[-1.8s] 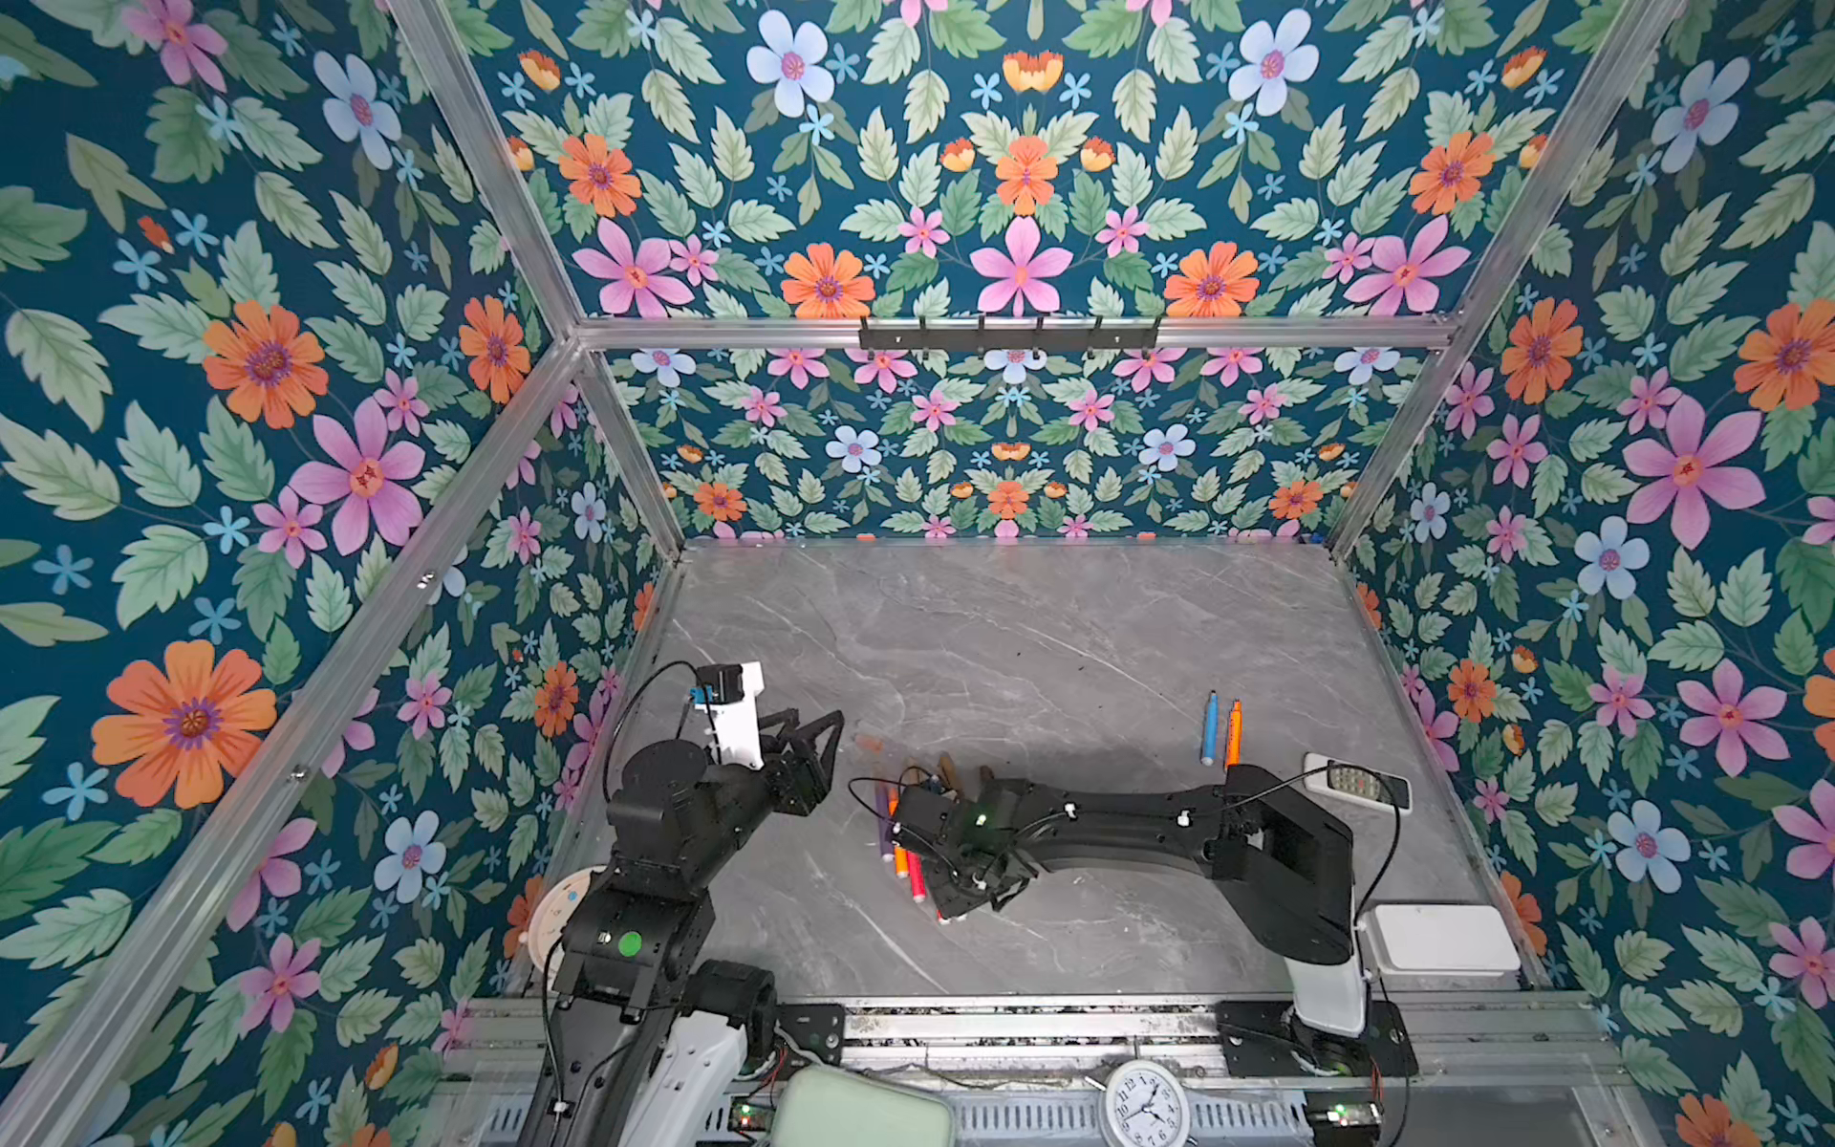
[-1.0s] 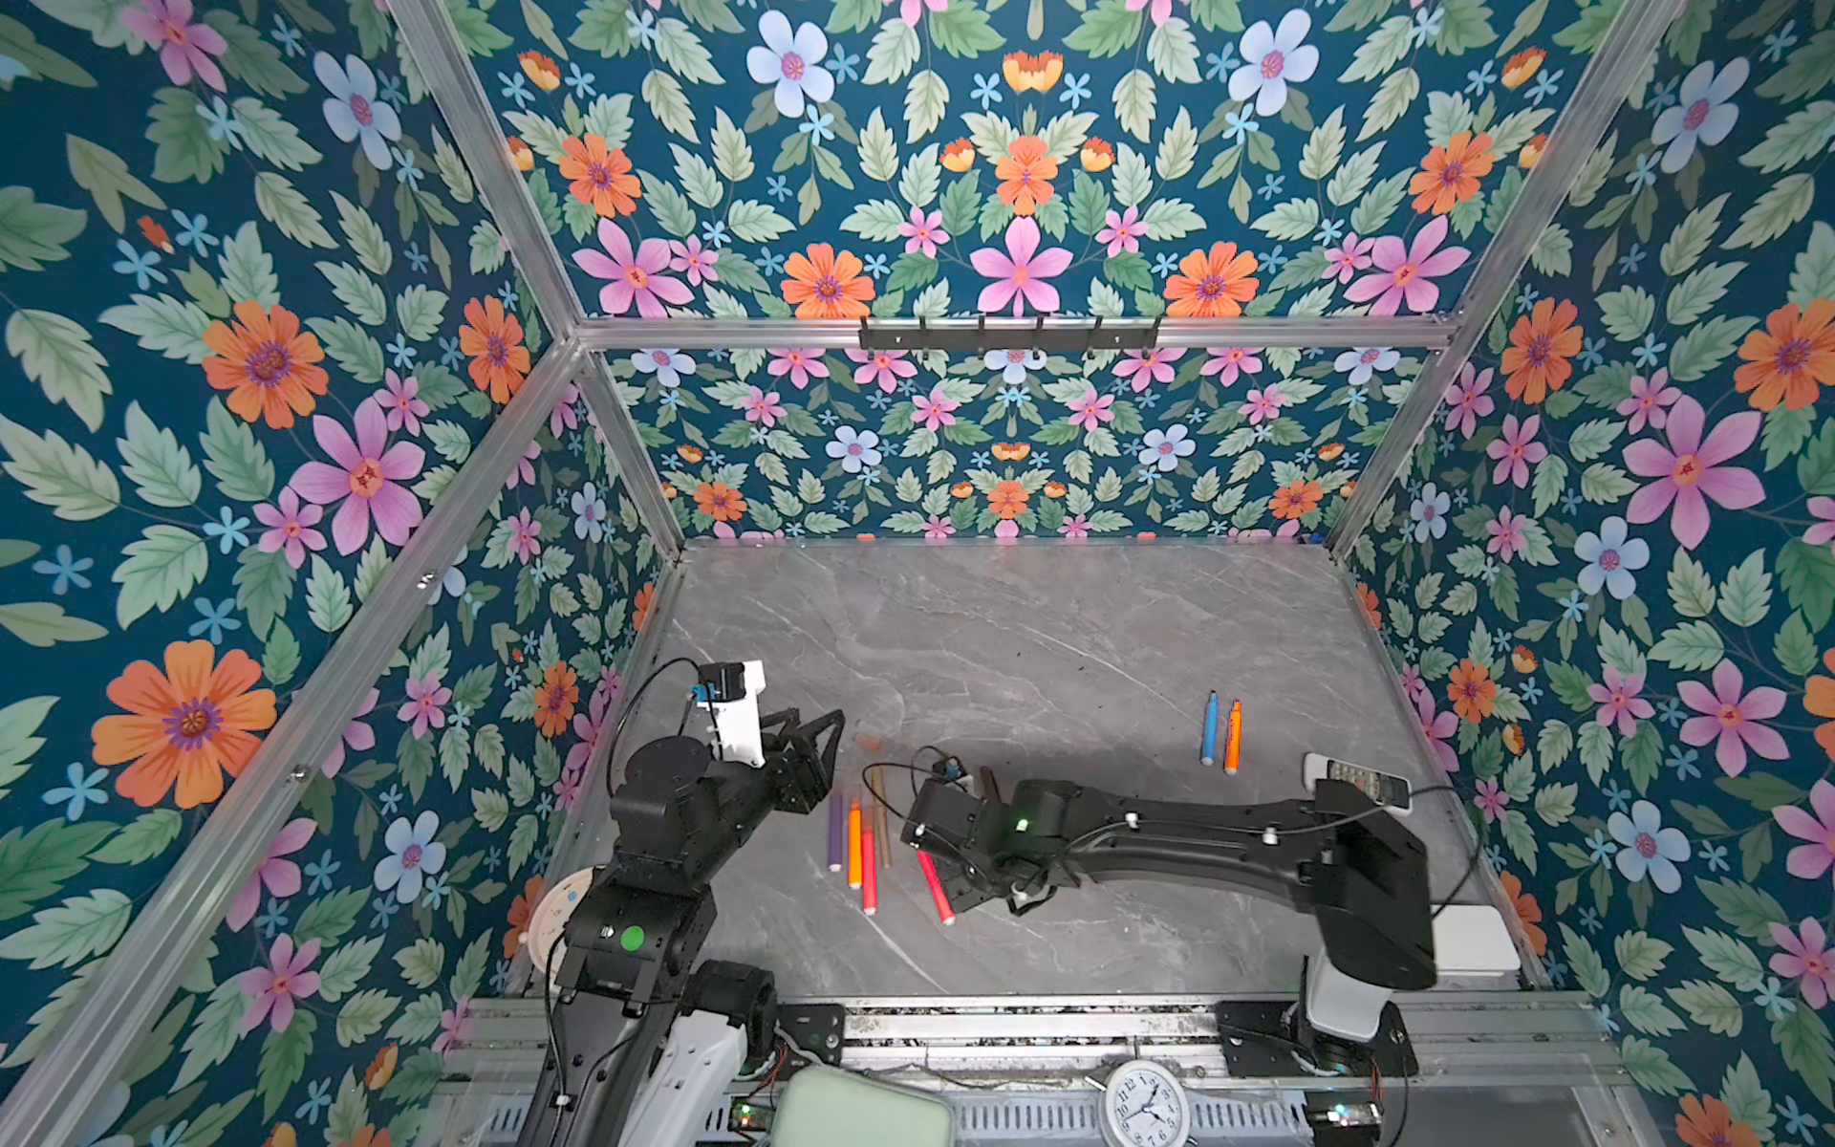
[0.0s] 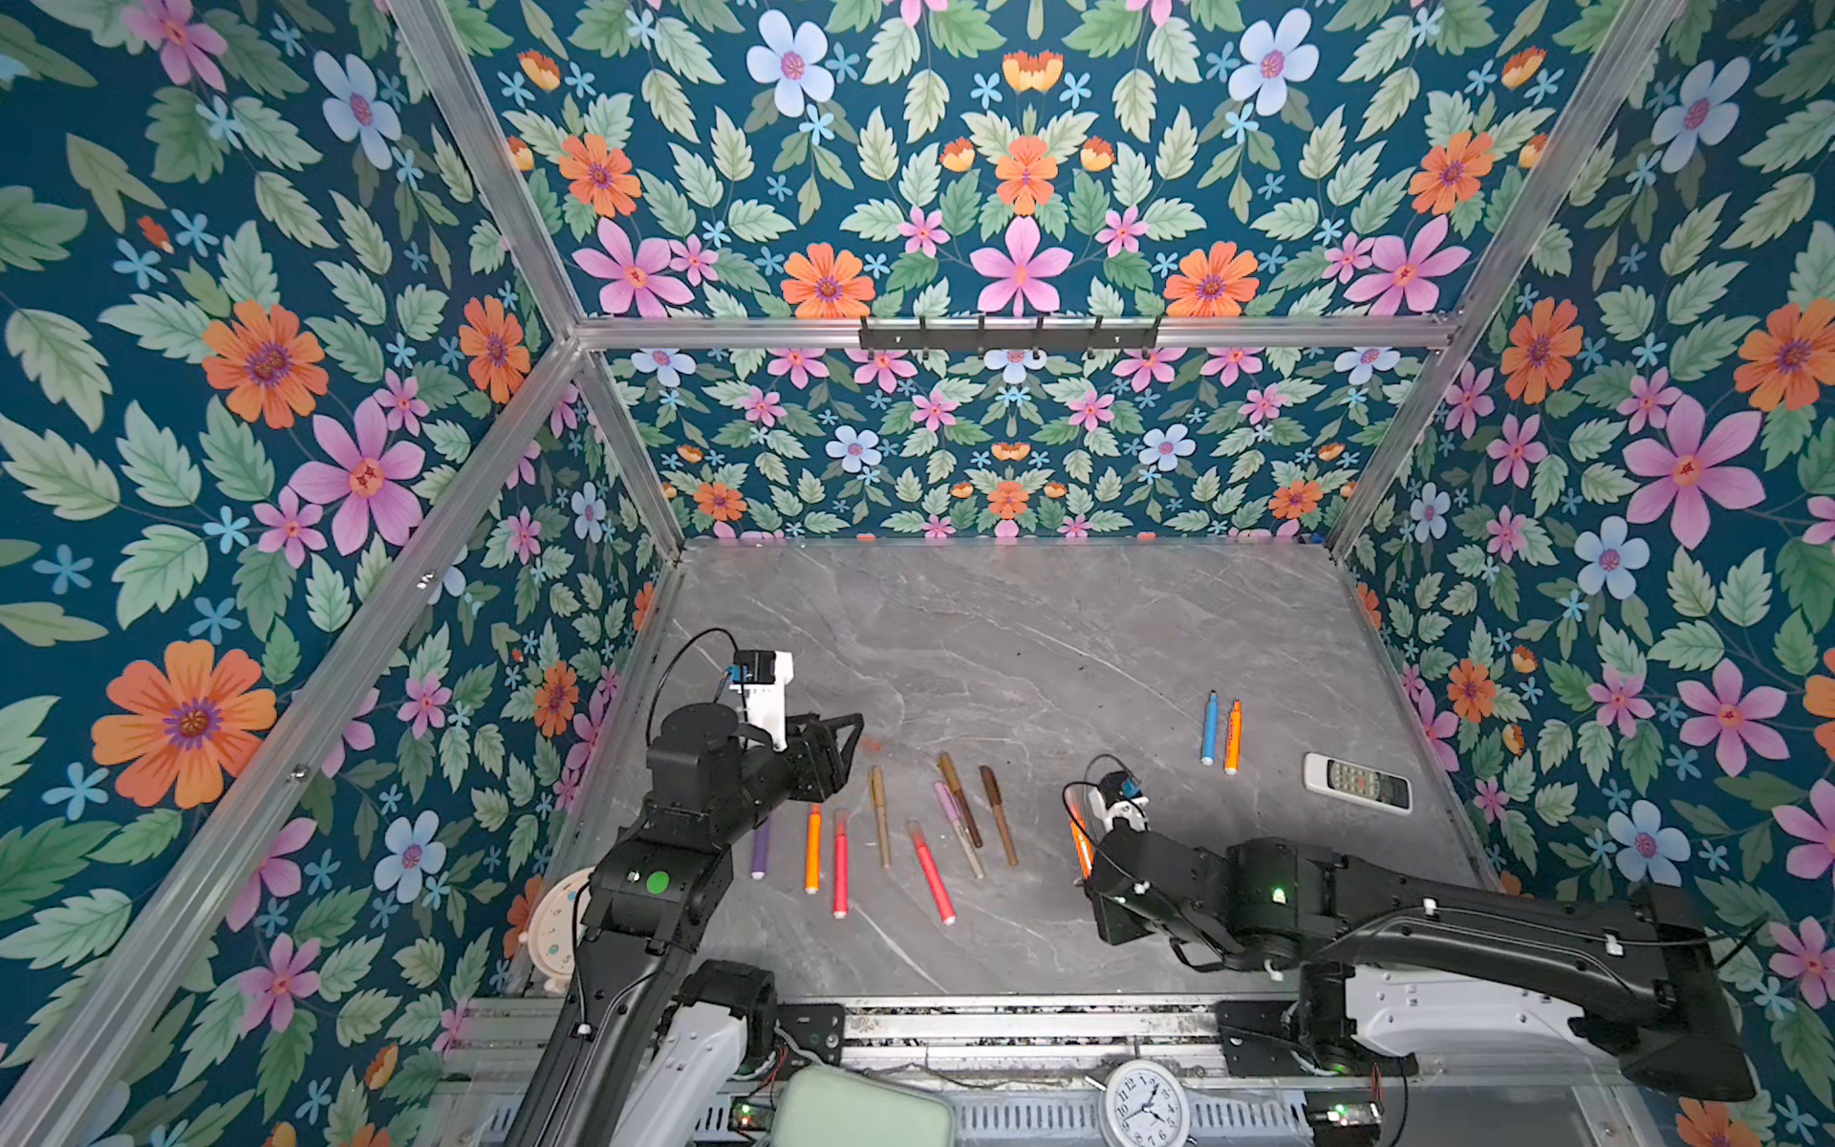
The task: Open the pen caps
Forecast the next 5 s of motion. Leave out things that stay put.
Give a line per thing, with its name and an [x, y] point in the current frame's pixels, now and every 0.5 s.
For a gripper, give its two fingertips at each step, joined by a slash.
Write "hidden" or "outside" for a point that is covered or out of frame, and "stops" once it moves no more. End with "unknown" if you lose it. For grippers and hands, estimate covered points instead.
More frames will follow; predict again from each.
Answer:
orange highlighter: [1081, 837] [1058, 803] [1077, 791] [1079, 795] [1075, 806] [1068, 808] [1072, 808] [1077, 801] [1083, 793] [1024, 672] [998, 677]
robot's left gripper: [822, 719]/[862, 720] [828, 723]/[867, 712] [985, 662]/[1022, 665] [1020, 702]/[1054, 711] [1027, 740]/[1059, 750] [1041, 752]/[1065, 759] [1055, 752]/[1073, 757] [1075, 740]/[1086, 743] [1087, 732]/[1091, 733] [989, 615]/[992, 613] [984, 616]/[987, 613]
robot's right gripper: [1088, 886]/[1094, 884] [1063, 841]/[1069, 839] [1077, 827]/[1082, 825] [1085, 822]/[1089, 821] [1075, 839]/[1079, 838] [1068, 836]/[1073, 834] [1071, 837]/[1075, 835] [1080, 828]/[1085, 827] [1078, 822]/[1083, 821] [1070, 838]/[1071, 838] [1067, 778]/[1106, 779]

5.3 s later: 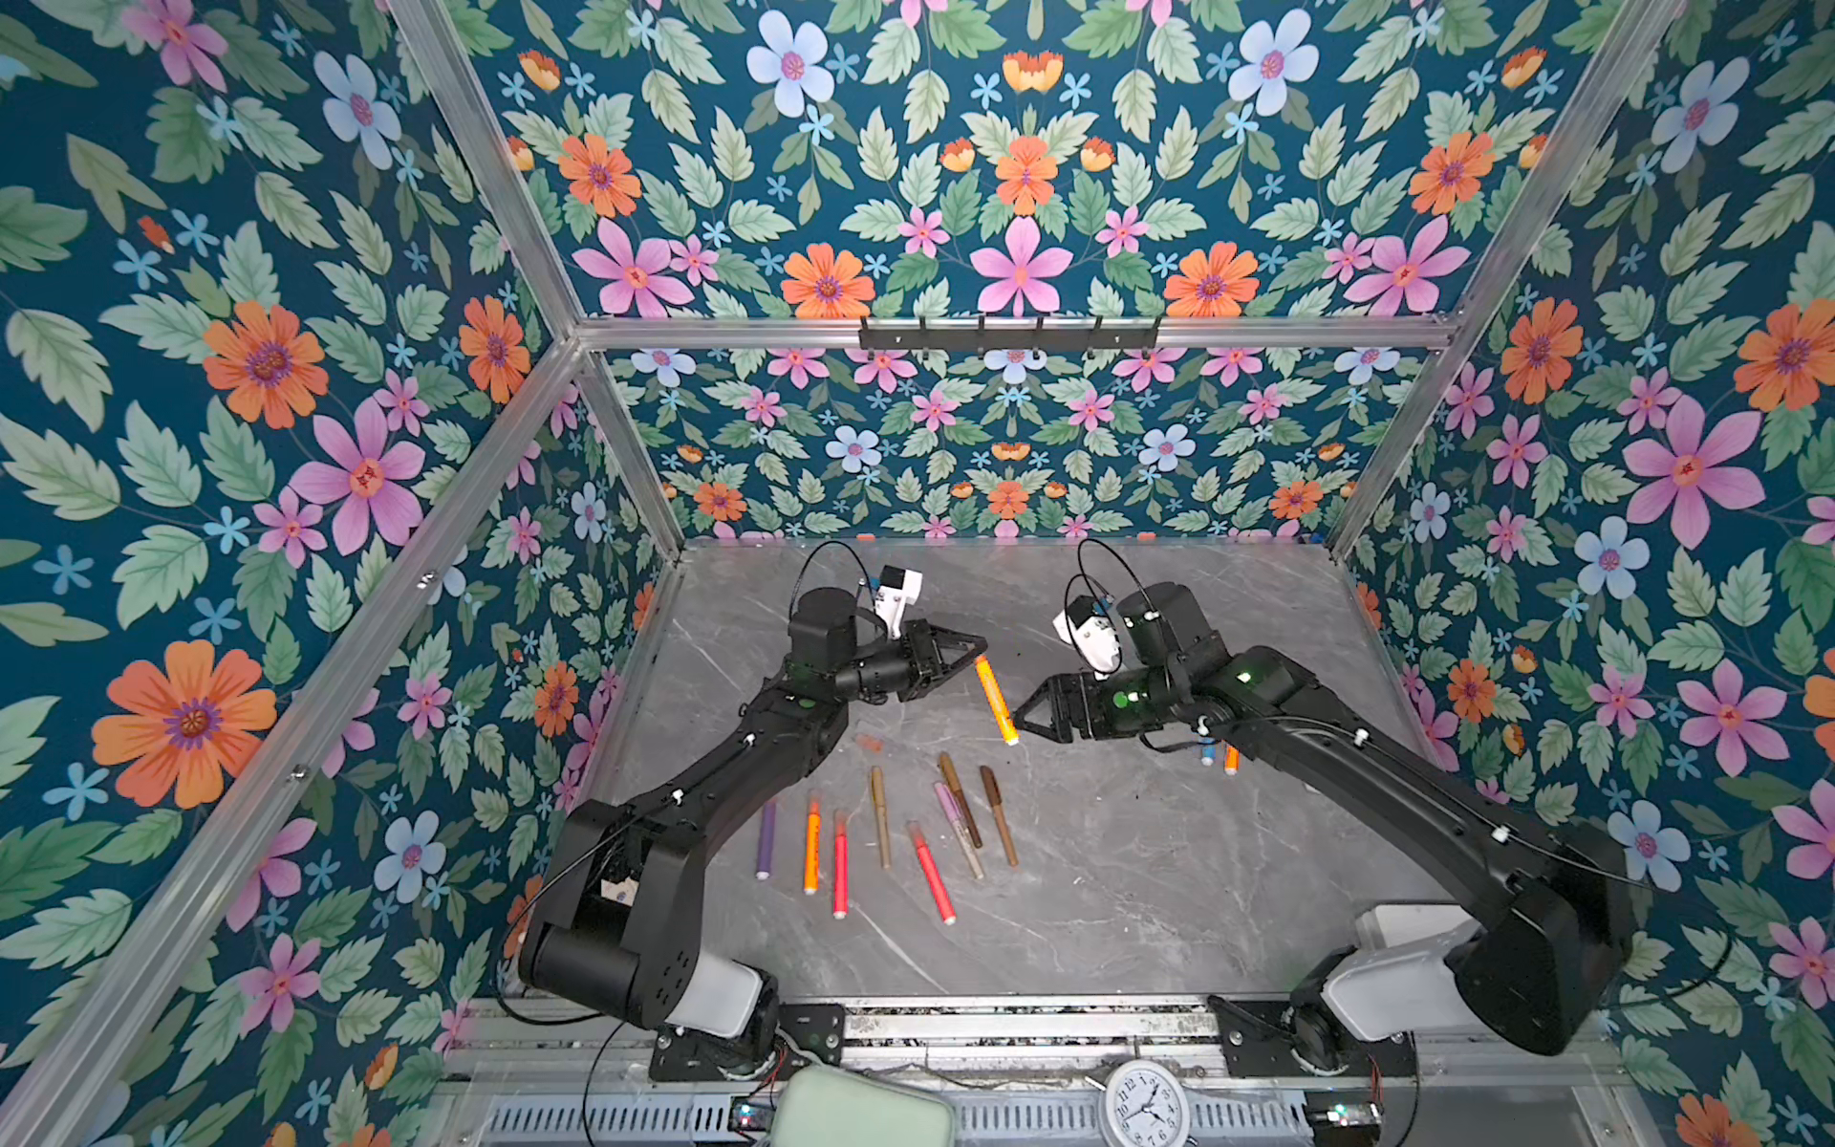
orange highlighter: [995, 694] [996, 692] [1003, 707] [1042, 771] [1121, 770] [1147, 780] [1182, 766] [1223, 750] [1242, 741] stops
robot's left gripper: [982, 644]/[984, 642] [981, 644]/[983, 642] [994, 630]/[996, 628] [966, 588]/[970, 586] [843, 733]/[848, 731] [838, 756]/[844, 754] [837, 756]/[858, 747] [846, 705]/[867, 697] [854, 693]/[875, 686] stops
robot's right gripper: [1015, 718]/[1057, 716] [987, 712]/[992, 713] [991, 715]/[996, 715] [1027, 791]/[1032, 790] [1113, 790]/[1120, 790] [1139, 799]/[1146, 799] [1153, 792]/[1161, 793] [1239, 759]/[1246, 764] [1239, 756]/[1246, 759] [1223, 743]/[1240, 751] [1220, 738]/[1240, 747]

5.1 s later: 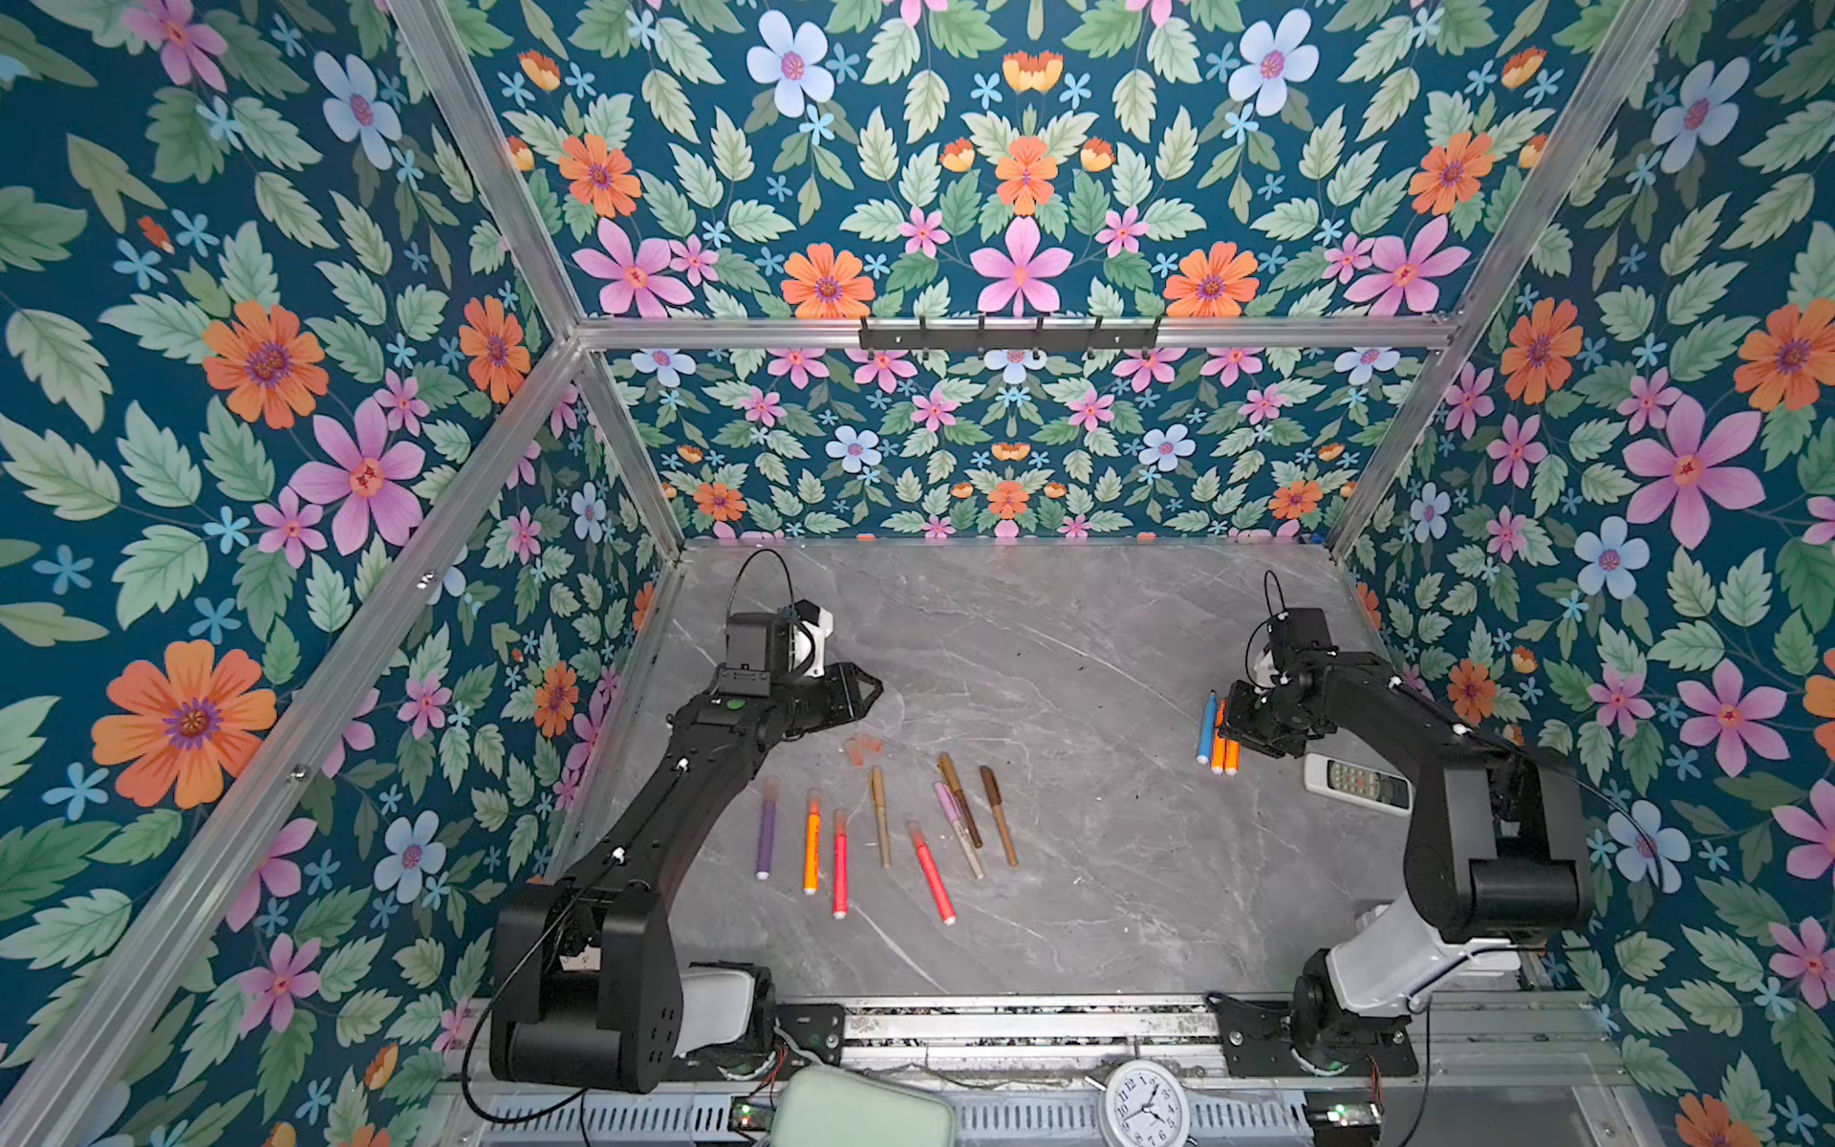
pink highlighter: [932, 875] [932, 875] [930, 877] [926, 883] hidden hidden [989, 763] [998, 759] [1005, 757] stops
robot's left gripper: [859, 692]/[880, 686] [848, 683]/[869, 677] [812, 667]/[835, 661] [806, 667]/[829, 661] [805, 667]/[829, 661] [828, 685]/[855, 674] [947, 691]/[965, 679] [976, 698]/[992, 687] [992, 702]/[1003, 694] [1001, 701]/[1003, 700] [1008, 702]/[1011, 700]
robot's right gripper: [1220, 731]/[1241, 740] [1046, 778]/[1068, 775] [925, 848]/[945, 839] [923, 899]/[941, 891] [943, 914]/[946, 912] [974, 860]/[980, 857] [993, 818]/[1000, 815] [1013, 793]/[1019, 790] stops

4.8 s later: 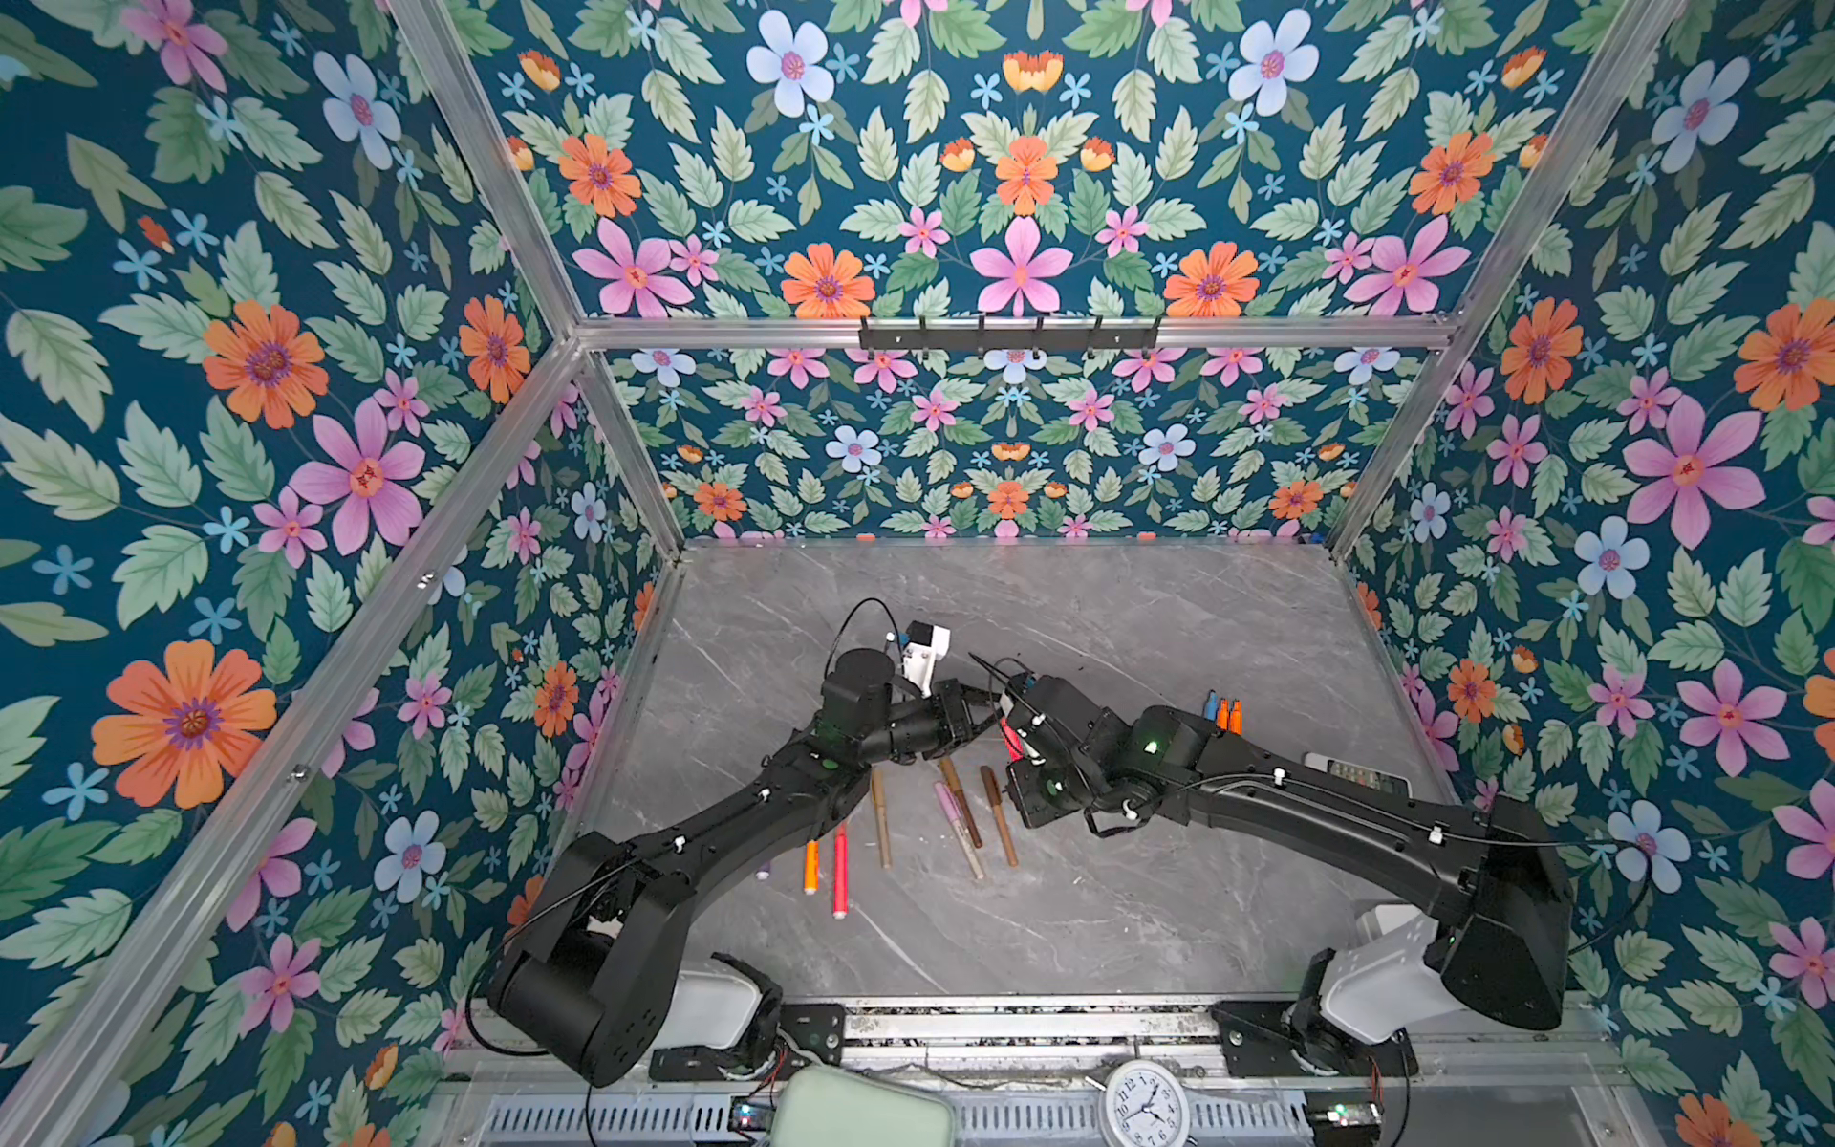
pink highlighter: [1015, 751] [1012, 748] [1009, 772] [1048, 778] [1110, 766] hidden hidden hidden [1184, 751] stops
robot's left gripper: [1006, 702]/[1009, 700] [1008, 695]/[1011, 693] [986, 647]/[989, 644] [934, 592]/[940, 590] [922, 640]/[928, 639] [924, 647]/[929, 646] [928, 646]/[933, 644] [928, 645]/[933, 644] [877, 709]/[882, 706] [853, 741]/[859, 738] [841, 769]/[847, 766]
robot's right gripper: [1010, 791]/[1029, 784] [1011, 786]/[1020, 783] [990, 745]/[998, 743] [1016, 824]/[1025, 821] [1135, 775]/[1144, 777] [1198, 763]/[1207, 766] [1177, 767]/[1186, 770] [1167, 763]/[1195, 771] [1186, 746]/[1218, 755] [1185, 778]/[1216, 787] [1181, 776]/[1211, 785]

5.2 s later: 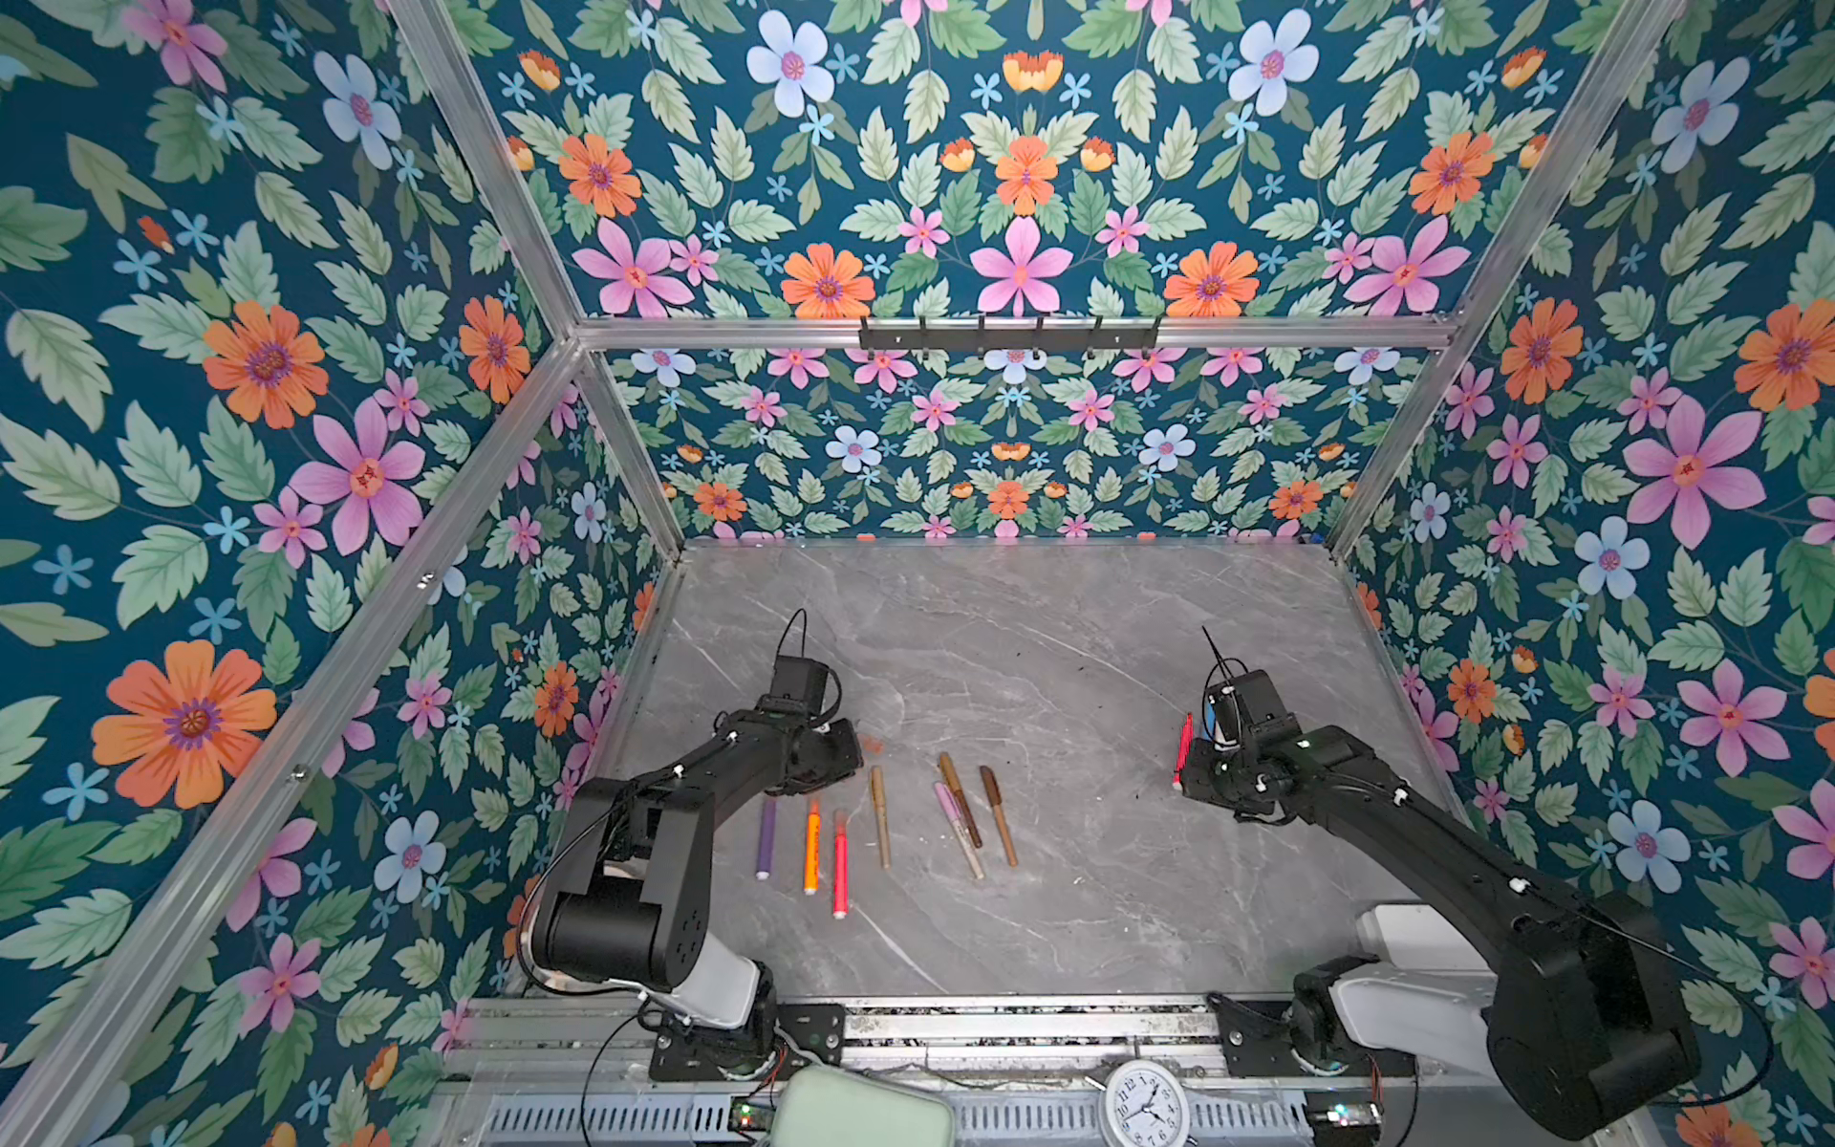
pink highlighter: [840, 866] [840, 866] [840, 866] [840, 866] [840, 866] [840, 866] [858, 871] [877, 874] [905, 886] [930, 898] [938, 902]
orange highlighter: [811, 843] [811, 843] [811, 843] [811, 843] [812, 843] [816, 845] [847, 855] [868, 862] [892, 873] [914, 884] [923, 889]
purple highlighter: [766, 832] [766, 832] [766, 832] [766, 832] [771, 832] [797, 836] [833, 844] [856, 853] [879, 865] [899, 876] [909, 880]
tan pen: [880, 814] [880, 814] [880, 814] [880, 814] [880, 814] [880, 814] [887, 814] [905, 814] [917, 812] stops
robot's left gripper: [841, 767]/[850, 763] [837, 759]/[856, 751] [844, 719]/[863, 711] [761, 769]/[799, 743] [759, 819]/[795, 791] [790, 823]/[823, 797] [837, 828]/[871, 803] [856, 836]/[890, 810] [869, 844]/[902, 818] [889, 857]/[923, 832] [902, 871]/[933, 847]
robot's right gripper: [1181, 777]/[1211, 785] [1183, 775]/[1212, 783] [1132, 790]/[1161, 793] [1023, 810]/[1051, 803] [1045, 813]/[1075, 806] [1046, 804]/[1077, 798] [1050, 807]/[1081, 800] [1051, 804]/[1082, 798] [983, 868]/[1010, 857] [978, 885]/[1004, 875] [946, 896]/[970, 891]

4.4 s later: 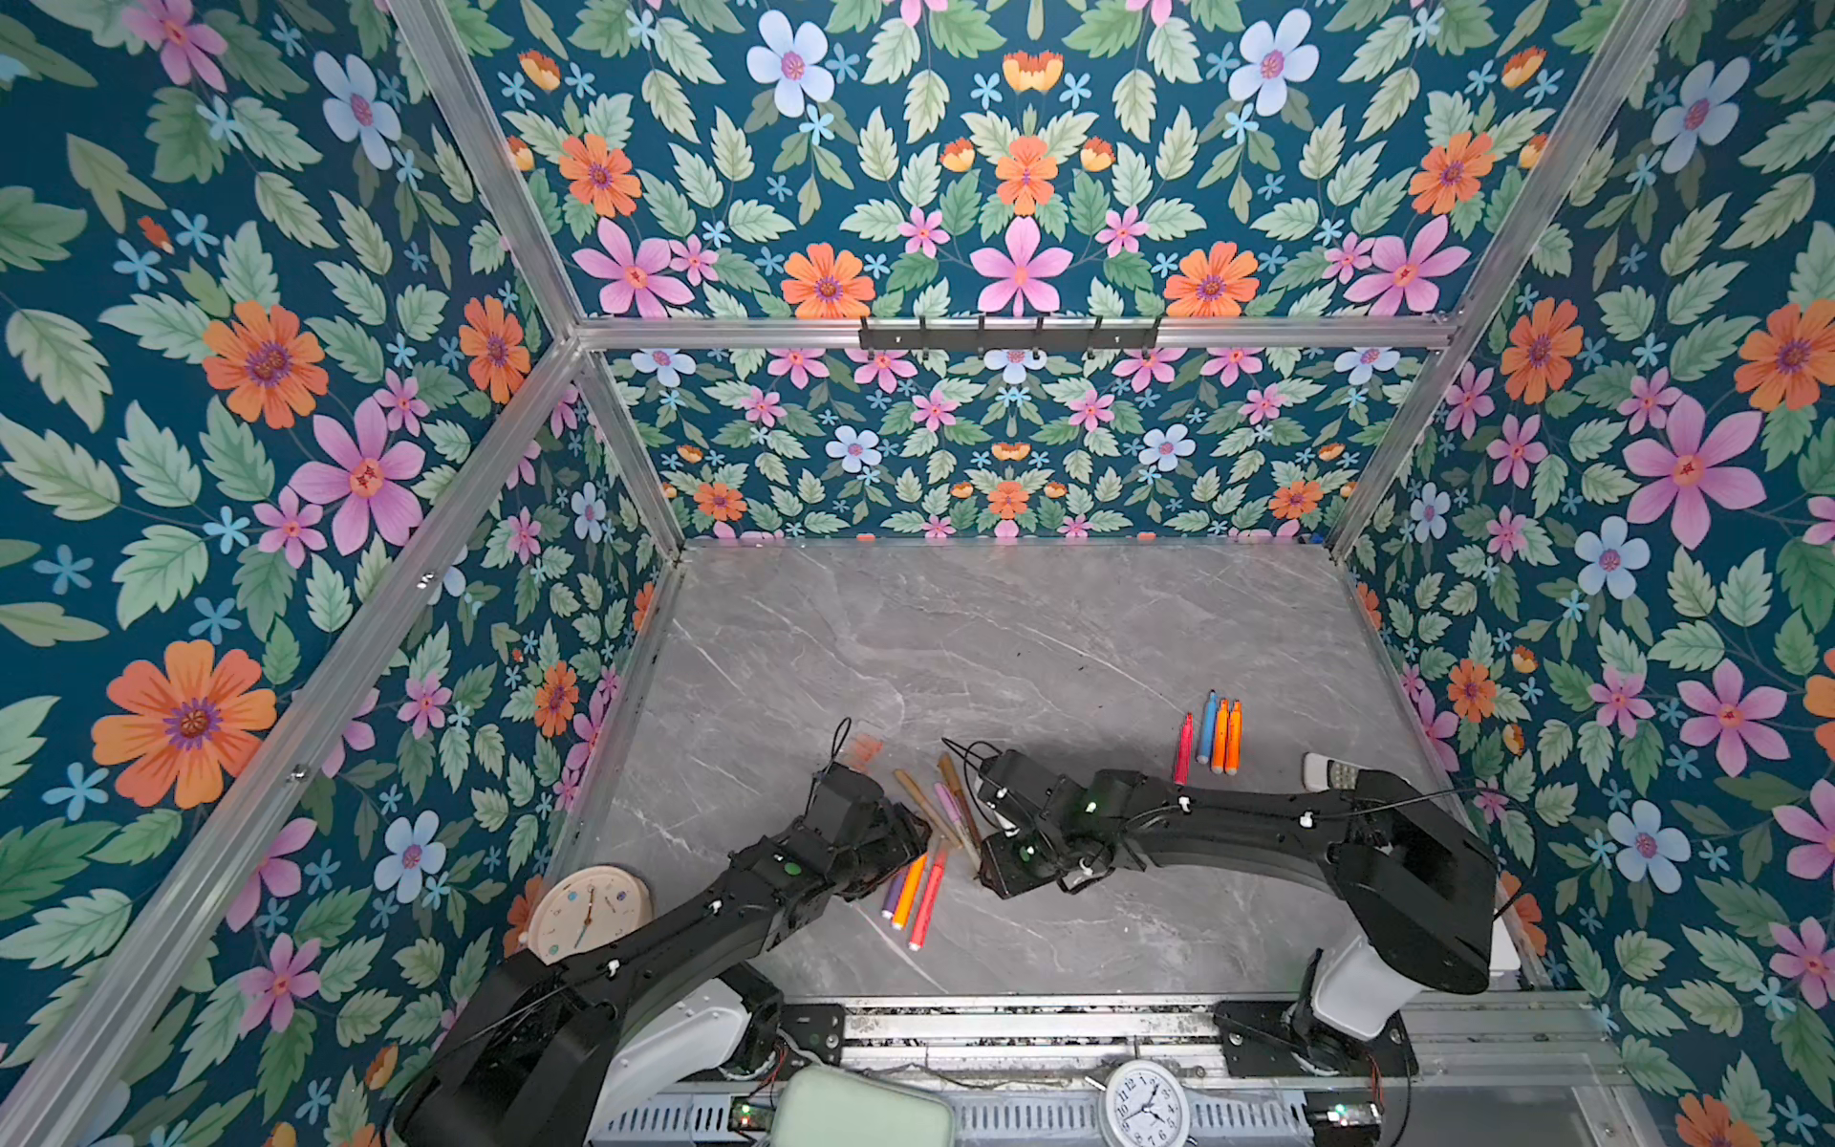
pink highlighter: [929, 898] [936, 901] [943, 905] [946, 906] [946, 906] hidden hidden hidden hidden hidden [1075, 820]
lilac and beige pen: [960, 832] [960, 832] [960, 832] hidden hidden hidden [983, 817] [990, 801] stops
brown pen: hidden hidden [998, 817] [998, 817] [998, 817] [998, 817] [1014, 806] [1041, 780] stops
robot's left gripper: [893, 855]/[926, 830] [895, 867]/[926, 844] [913, 873]/[946, 851] [877, 746]/[923, 745] [827, 743]/[882, 750] [827, 744]/[881, 752] [828, 745]/[883, 752] [823, 744]/[880, 749] [934, 727]/[985, 729] [1028, 745]/[1059, 738] [1067, 758]/[1071, 757]
robot's right gripper: [982, 878]/[1009, 868] [950, 897]/[972, 892] [967, 903]/[998, 897] [953, 917]/[985, 910] [944, 909]/[973, 903] [956, 914]/[982, 909] [970, 923]/[987, 920] [987, 911]/[994, 909] [1081, 853]/[1088, 851] [1081, 848]/[1087, 845] [1076, 840]/[1081, 837]

